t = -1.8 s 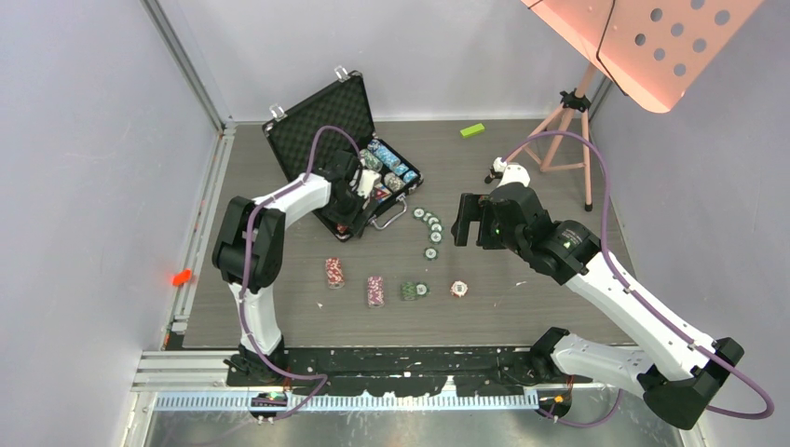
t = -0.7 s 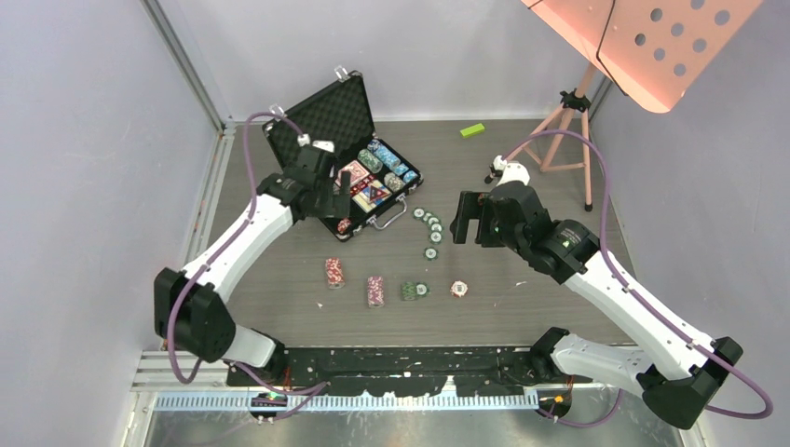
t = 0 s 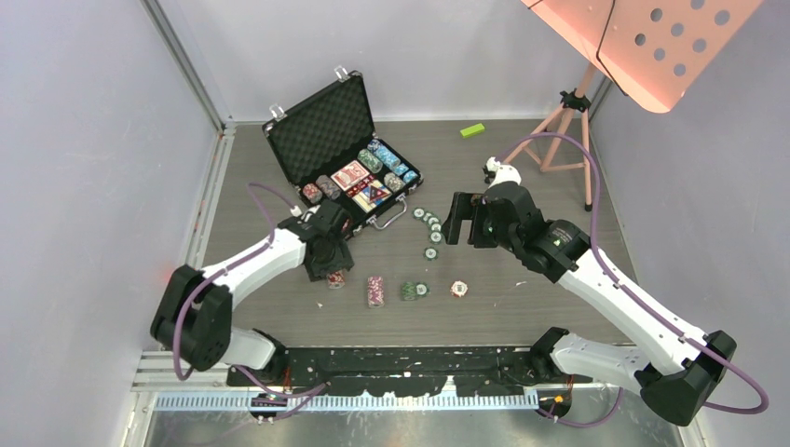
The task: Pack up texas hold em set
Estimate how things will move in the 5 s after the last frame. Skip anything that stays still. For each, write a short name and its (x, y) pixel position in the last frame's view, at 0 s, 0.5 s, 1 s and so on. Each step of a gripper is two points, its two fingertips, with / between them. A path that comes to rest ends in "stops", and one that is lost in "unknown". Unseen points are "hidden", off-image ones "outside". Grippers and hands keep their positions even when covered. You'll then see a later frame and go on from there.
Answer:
long roll of red chips: (334, 273) (337, 272) (321, 238) (320, 222) (326, 211) (328, 208) (326, 207) (326, 207) (326, 207) hidden hidden
robot's left gripper: (326, 276)/(346, 267) (330, 275)/(342, 269) (314, 240)/(327, 233) (306, 211)/(316, 202) (319, 213)/(327, 204) (324, 211)/(332, 202) (318, 210)/(330, 200) (312, 198)/(335, 181) (343, 227)/(377, 224) (361, 230)/(394, 236) (358, 236)/(391, 242)
robot's right gripper: (444, 228)/(480, 229) (445, 229)/(482, 230) (446, 229)/(482, 230) (446, 229)/(482, 230) (446, 229)/(482, 230) (448, 228)/(484, 230) (448, 228)/(484, 230) (447, 231)/(484, 233) (448, 253)/(480, 256) (449, 285)/(476, 286) (449, 289)/(471, 291)

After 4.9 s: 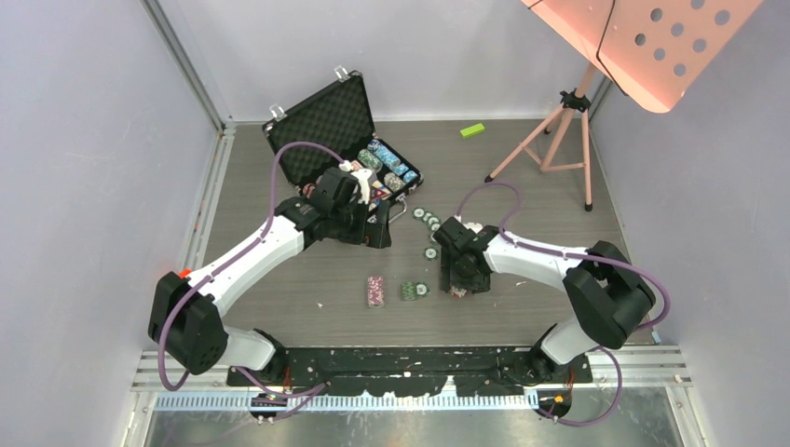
short red-white chip stack: (459, 288) (459, 288) hidden hidden hidden hidden (417, 249) hidden hidden hidden hidden
robot's left gripper: (358, 236)/(390, 242) (358, 235)/(391, 241) (375, 241)/(405, 243) (415, 254)/(434, 245) (426, 251)/(439, 242) (441, 255)/(442, 255) (411, 239)/(412, 239) (349, 207)/(350, 208) (342, 200)/(343, 201) (343, 206)/(344, 207) (340, 211)/(342, 213)
robot's right gripper: (448, 290)/(473, 291) (451, 289)/(467, 290) (446, 270)/(461, 271) (433, 260)/(448, 258) (432, 260)/(446, 257) (430, 258)/(444, 256) (429, 251)/(460, 246) stops

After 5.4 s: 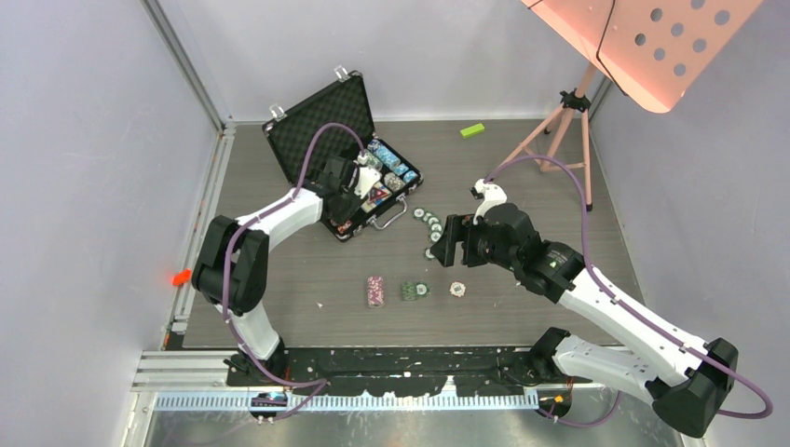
red-white poker chip: (458, 289) (458, 289) (458, 289) (458, 289) (454, 287) (441, 277) (432, 270) (430, 266) (430, 264) (402, 312) (402, 323)
robot's left gripper: (336, 209)/(345, 217) (330, 183)/(359, 204) (310, 206)/(346, 210) (311, 215)/(346, 212) (318, 217)/(353, 213) (379, 239)/(400, 227) (418, 250)/(430, 237) (428, 253)/(437, 244) (427, 259)/(433, 254) (434, 254)/(434, 254) (394, 252)/(408, 253)
robot's right gripper: (432, 249)/(461, 244) (442, 267)/(476, 266) (453, 282)/(482, 281) (446, 287)/(471, 287) (449, 287)/(463, 288) (435, 268)/(449, 269) (426, 267)/(439, 266) (425, 262)/(438, 260) (425, 259)/(438, 258) (427, 260)/(435, 259) (425, 269)/(454, 267)

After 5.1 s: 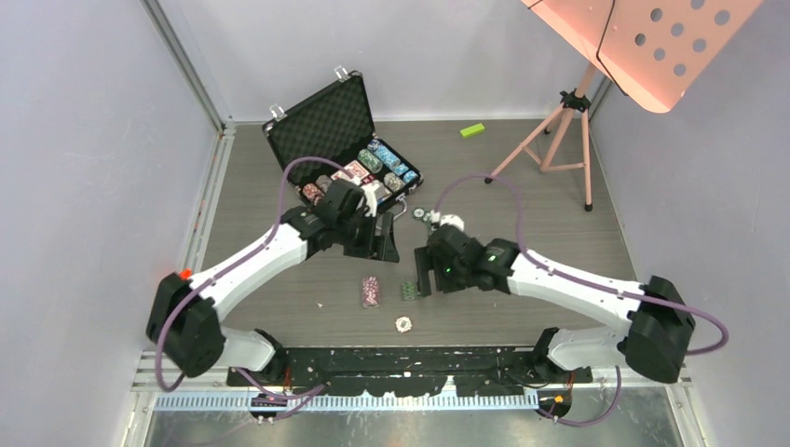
robot's left gripper: (375, 255)/(398, 257) (333, 257)/(367, 256) (327, 260)/(361, 257) (328, 261)/(361, 258) (327, 261)/(361, 259) (327, 261)/(361, 258) (328, 261)/(361, 259) (329, 261)/(363, 258) (340, 261)/(372, 259) stops
robot's right gripper: (420, 288)/(450, 282) (395, 316)/(420, 307) (393, 324)/(416, 317) (390, 328)/(410, 322) (395, 325)/(417, 320) (397, 327)/(417, 323) (398, 326)/(416, 323) (400, 325)/(415, 322) (395, 315)/(420, 310) (395, 322)/(420, 316) (391, 324)/(414, 318)

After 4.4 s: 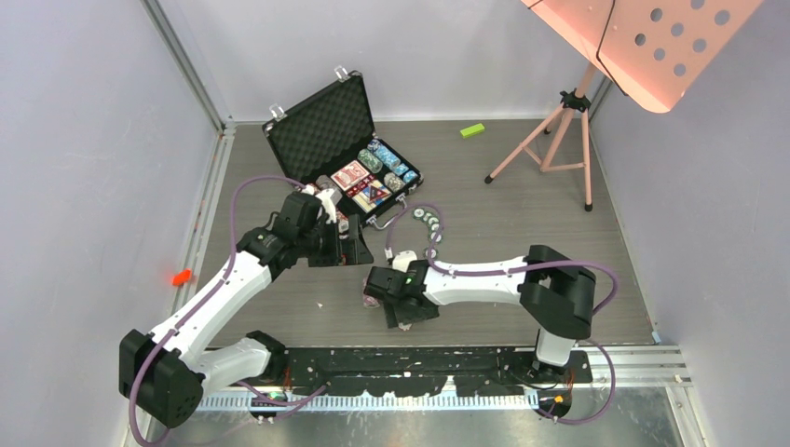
red-white poker chip: (405, 324) (402, 324) (400, 324) (401, 323) (400, 314) (383, 314) (384, 316) (384, 316) (383, 316) (385, 315) (396, 305)
robot's left gripper: (341, 260)/(372, 258) (341, 261)/(372, 258) (340, 260)/(371, 258) (341, 260)/(372, 258) (350, 260)/(379, 256) (369, 261)/(391, 251) (333, 259)/(363, 251) (332, 260)/(362, 253) (332, 259)/(362, 251) (331, 257)/(361, 250) (343, 257)/(369, 249)
robot's right gripper: (398, 323)/(424, 316) (392, 324)/(416, 317) (390, 325)/(410, 319) (393, 323)/(408, 319) (400, 310)/(414, 306) (395, 301)/(418, 295) (371, 312)/(405, 301) (368, 323)/(396, 312) (369, 322)/(392, 313) (376, 318)/(391, 313) (391, 306)/(406, 302)

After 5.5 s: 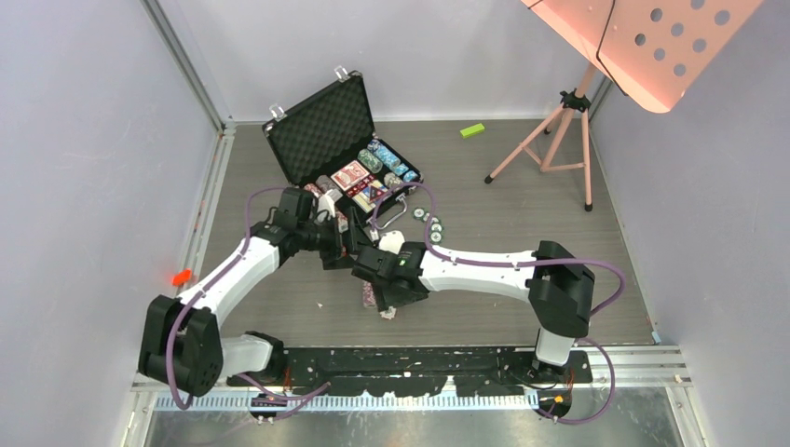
robot's left gripper: (358, 264)/(379, 252) (340, 264)/(365, 252) (335, 265)/(362, 254) (336, 264)/(363, 253) (339, 263)/(364, 253) (347, 258)/(369, 247) (329, 248)/(353, 234) (319, 247)/(344, 232) stops
robot's right gripper: (388, 305)/(412, 298) (377, 306)/(401, 298) (379, 314)/(402, 305) (380, 314)/(395, 309) (389, 310)/(404, 305) (392, 302)/(405, 297) (372, 315)/(401, 301) (371, 319)/(394, 306) (370, 319)/(391, 307) (373, 316)/(389, 308) (375, 315)/(389, 308)

